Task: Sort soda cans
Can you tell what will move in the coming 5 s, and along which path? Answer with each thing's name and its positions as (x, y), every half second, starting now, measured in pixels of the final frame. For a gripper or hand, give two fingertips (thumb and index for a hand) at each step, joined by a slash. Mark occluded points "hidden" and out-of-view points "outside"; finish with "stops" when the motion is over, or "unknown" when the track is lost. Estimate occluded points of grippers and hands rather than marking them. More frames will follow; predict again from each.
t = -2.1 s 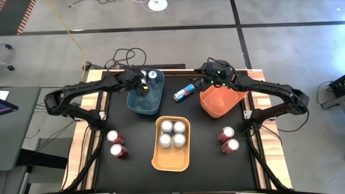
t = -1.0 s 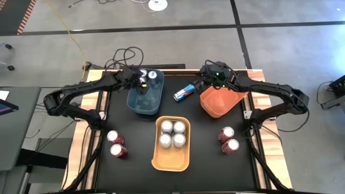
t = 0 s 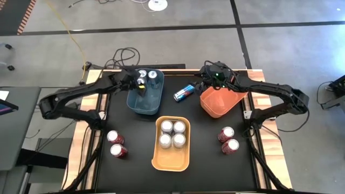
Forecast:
blue slim can: (184, 93) (184, 93) (184, 93) (184, 93) (184, 93) (180, 92) (172, 90) (170, 90) (169, 90) (166, 88) (157, 79)
left gripper: (142, 89)/(142, 81) (142, 90)/(142, 81) (142, 90)/(142, 81) (141, 92)/(141, 80) (141, 94)/(140, 79) (149, 95)/(147, 80) (161, 96)/(158, 82) (164, 96)/(162, 83) (165, 96)/(163, 84) (161, 93)/(160, 84) (152, 86)/(149, 76)
right gripper: (192, 93)/(189, 83) (193, 93)/(189, 83) (192, 94)/(189, 83) (188, 96)/(184, 86) (184, 99)/(179, 88) (180, 97)/(177, 88) (172, 95)/(171, 85) (170, 95)/(170, 85) (169, 95)/(169, 85) (170, 94)/(169, 83) (171, 90)/(171, 77)

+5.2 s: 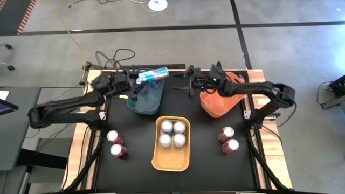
blue slim can: (153, 75) (151, 82) (151, 82) (151, 82) (152, 84) (152, 85) stops
left gripper: (148, 82)/(145, 73) (144, 89)/(143, 80) (144, 89)/(143, 80) (146, 91)/(142, 79) (140, 94)/(135, 78) (134, 97)/(129, 77) (128, 100)/(122, 75) stops
right gripper: (172, 88)/(171, 74) (165, 87)/(163, 74) (161, 86)/(160, 74) (160, 85)/(158, 76) (157, 87)/(156, 78) (154, 89)/(153, 80) (151, 91)/(151, 82) (151, 91)/(151, 82) (151, 89)/(151, 81) stops

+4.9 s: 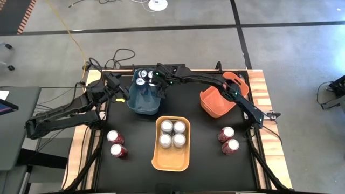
yellow plastic bin: (171, 144) (171, 144) (171, 144) (171, 144) (171, 144) (171, 144) (171, 144) (172, 143) (172, 137) (174, 123) (175, 109)
silver can: (167, 128) (167, 128) (167, 128) (167, 128) (167, 128) (167, 128) (167, 128) (167, 128) (168, 122) (169, 109) (171, 96)
silver can: (179, 129) (179, 129) (179, 129) (179, 129) (179, 129) (179, 129) (179, 129) (179, 128) (180, 123) (181, 110) (182, 97)
silver can: (165, 141) (165, 141) (165, 141) (165, 141) (165, 141) (165, 141) (165, 141) (166, 141) (167, 135) (168, 122) (169, 108)
silver can: (179, 141) (179, 141) (179, 141) (179, 141) (179, 141) (179, 141) (179, 141) (179, 140) (180, 134) (181, 121) (181, 108)
left gripper: (128, 100)/(122, 75) (128, 100)/(122, 75) (128, 100)/(122, 75) (128, 101)/(124, 76) (129, 101)/(127, 76) (135, 94)/(131, 79) (138, 92)/(133, 81) stops
right gripper: (153, 89)/(152, 80) (154, 89)/(153, 78) (166, 87)/(165, 75) (179, 93)/(177, 82) (180, 112)/(178, 104) (179, 121)/(177, 114) (178, 122)/(176, 116) (178, 120)/(177, 115) (178, 114)/(178, 110) (180, 101)/(180, 98) (182, 89)/(181, 85)

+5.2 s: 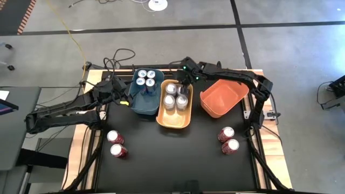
yellow plastic bin: (175, 104) (176, 97) (177, 96) (177, 96) (177, 96) (177, 96) (178, 97) (179, 97) (178, 96) stops
silver can: (171, 91) (173, 85) stops
silver can: (183, 92) (184, 86) (184, 85) stops
silver can: (169, 103) (171, 96) (171, 95) (171, 95) (171, 95) (171, 95) (173, 96) (173, 96) (172, 95) stops
silver can: (182, 103) (183, 96) (183, 95) (183, 95) (183, 95) (183, 95) (184, 95) stops
left gripper: (138, 92)/(133, 81) (138, 92)/(133, 81) (138, 92)/(133, 80) (135, 94)/(131, 83) (129, 100)/(128, 90) (129, 106)/(128, 94) (128, 110)/(128, 95) (132, 96)/(129, 88) (137, 94)/(133, 87) stops
right gripper: (182, 84)/(182, 80) (184, 78)/(184, 74) (183, 78)/(183, 73) (184, 80)/(182, 71) (186, 82)/(183, 72) (182, 87)/(181, 79) (186, 99)/(185, 92) (190, 116)/(189, 110) (191, 114)/(189, 109) (191, 110)/(190, 105) (199, 111)/(197, 104)
human hand: outside (205, 192)/(201, 185) (205, 189)/(199, 180) (205, 188)/(198, 177) outside outside outside outside outside outside outside

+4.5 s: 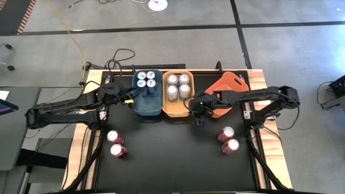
orange plastic bin: (224, 95) (224, 95) (224, 96) (224, 96) (220, 100) (211, 112) (195, 126) (181, 138) (179, 141) (176, 142) (176, 142)
left gripper: (139, 94)/(136, 88) (139, 94)/(136, 88) (141, 95)/(138, 89) (143, 97)/(141, 91) (145, 97)/(143, 91) (146, 96)/(145, 91) (146, 99)/(144, 93) (145, 105)/(143, 98) (142, 114)/(140, 108) (135, 125)/(136, 118) (127, 131)/(130, 119)
right gripper: (191, 110)/(190, 105) (199, 111)/(197, 104) (204, 112)/(201, 105) (205, 111)/(204, 106) (208, 116)/(206, 112) (210, 130)/(210, 127) (207, 144)/(206, 142) (199, 157)/(199, 155) (184, 165)/(185, 161) (178, 163)/(179, 158) (176, 148)/(178, 141)

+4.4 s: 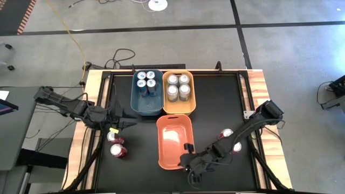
red soda can: (115, 137) (115, 137) (115, 137) (115, 137) (115, 137) (115, 137) (115, 137) (115, 137) (116, 136) (117, 135) (131, 124)
left gripper: (137, 124)/(137, 117) (128, 130)/(131, 119) (120, 136)/(126, 120) (112, 142)/(121, 122) (112, 142)/(121, 124) (112, 143)/(121, 123) (112, 143)/(121, 123) (113, 142)/(120, 131) (113, 141)/(120, 130) (114, 140)/(121, 130) (130, 128)/(134, 118)
right gripper: (178, 165)/(180, 162) (176, 151)/(179, 145) (174, 137)/(178, 128) (172, 126)/(176, 114) (172, 126)/(176, 115) (172, 126)/(176, 115) (172, 126)/(176, 115) (172, 127)/(176, 116) (177, 127)/(181, 115) (182, 127)/(187, 115) (183, 126)/(189, 114)

